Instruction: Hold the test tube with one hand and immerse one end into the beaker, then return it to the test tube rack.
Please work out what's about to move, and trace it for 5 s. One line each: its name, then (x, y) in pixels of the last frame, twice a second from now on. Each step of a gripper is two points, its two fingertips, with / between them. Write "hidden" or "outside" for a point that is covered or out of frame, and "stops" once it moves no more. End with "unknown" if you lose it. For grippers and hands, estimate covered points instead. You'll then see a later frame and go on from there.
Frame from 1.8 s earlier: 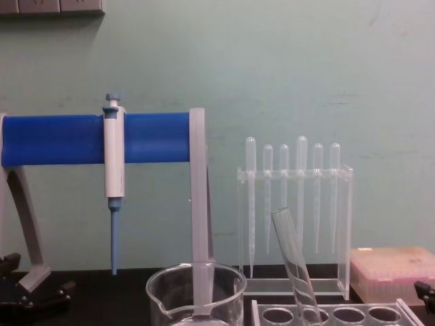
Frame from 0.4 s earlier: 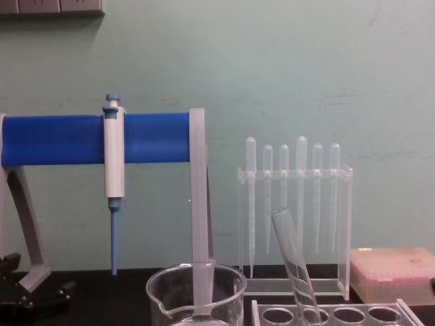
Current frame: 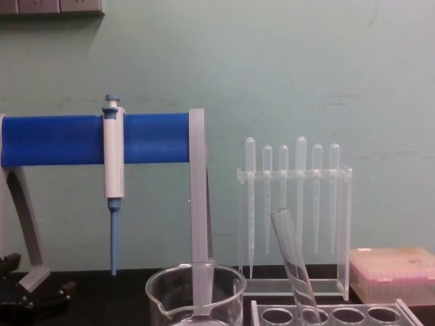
glass test tube: (304, 293) (304, 293) (304, 293) (304, 293) (309, 273) (315, 217) (317, 188) stops
robot's right gripper: outside (313, 270)/(355, 235) (257, 274)/(299, 237) (258, 264)/(284, 244) (278, 240)/(288, 233) (295, 133)/(307, 130) stops

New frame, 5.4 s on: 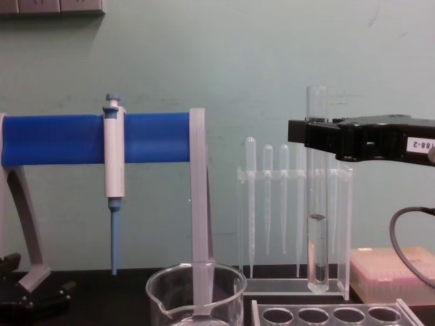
glass test tube: (317, 190) (317, 190) (317, 190) (317, 190) (291, 174) (235, 183) (208, 248) (204, 273) stops
robot's right gripper: (296, 133)/(308, 130) (296, 133)/(308, 130) (296, 133)/(308, 130) (296, 133)/(308, 130) (287, 117)/(299, 115) (201, 111)/(214, 109) (188, 207)/(200, 202) (181, 225)/(193, 220) (183, 224)/(195, 218) stops

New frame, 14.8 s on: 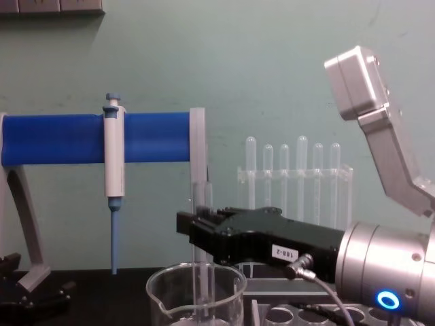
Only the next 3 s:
glass test tube: (204, 270) (230, 184) (302, 144) (339, 206) (321, 253) (307, 287) (302, 294)
robot's right gripper: (184, 222)/(196, 217) (192, 115)/(205, 112) (306, 73)/(318, 71) (324, 156)/(335, 153) (298, 203)/(309, 198) (282, 244)/(292, 237) (292, 276)/(319, 256)

